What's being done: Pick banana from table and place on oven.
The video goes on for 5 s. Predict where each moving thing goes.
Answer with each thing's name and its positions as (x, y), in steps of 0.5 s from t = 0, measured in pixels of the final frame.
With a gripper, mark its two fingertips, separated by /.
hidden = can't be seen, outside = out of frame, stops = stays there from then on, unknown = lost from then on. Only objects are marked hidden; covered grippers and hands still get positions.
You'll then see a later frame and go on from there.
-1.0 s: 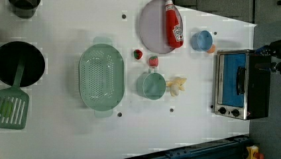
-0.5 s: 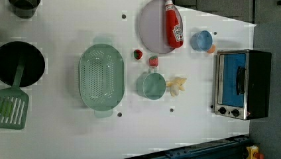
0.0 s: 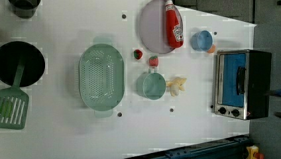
black robot gripper: (264, 94)/(274, 114) (217, 80)/(229, 98) (193, 83)/(204, 98) (171, 85)/(181, 98) (166, 87)/(169, 96) (170, 83)/(172, 87) (199, 80)/(204, 84) (244, 82)/(248, 87) (274, 83)/(277, 88) (269, 89)/(271, 93) (264, 90)/(267, 94)

